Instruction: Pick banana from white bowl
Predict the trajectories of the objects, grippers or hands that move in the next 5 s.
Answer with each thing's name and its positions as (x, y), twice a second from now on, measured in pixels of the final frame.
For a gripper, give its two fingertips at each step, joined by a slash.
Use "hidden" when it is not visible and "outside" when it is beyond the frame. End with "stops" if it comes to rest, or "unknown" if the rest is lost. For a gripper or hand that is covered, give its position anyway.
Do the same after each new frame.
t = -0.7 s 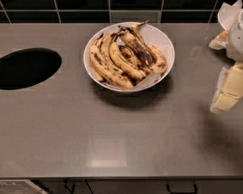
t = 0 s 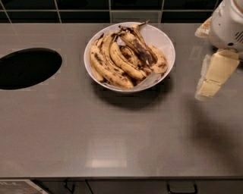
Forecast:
robot gripper: (200, 97)/(197, 34) (191, 90)/(187, 27) (180, 86)/(180, 23) (156, 82)/(160, 23) (138, 79)/(145, 25) (127, 77)/(136, 27) (121, 77)/(130, 28) (113, 76)/(123, 31) (103, 76)/(115, 34) (95, 78)/(107, 38) (87, 85)/(100, 43)

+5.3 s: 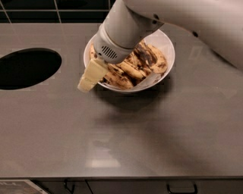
spotted yellow banana: (107, 68) (107, 68) (107, 68) (107, 68) (107, 68) (107, 68) (107, 68) (107, 68) (107, 68) (106, 65) (104, 62)
robot gripper: (82, 89)/(96, 46) (86, 89)/(100, 50) (88, 87)/(102, 49) (92, 85)/(104, 48) (97, 83)/(109, 46) (95, 83)/(108, 47) (93, 83)/(106, 48) (96, 80)/(107, 54) (99, 77)/(107, 60) (99, 75)/(107, 59) (100, 73)/(107, 58)

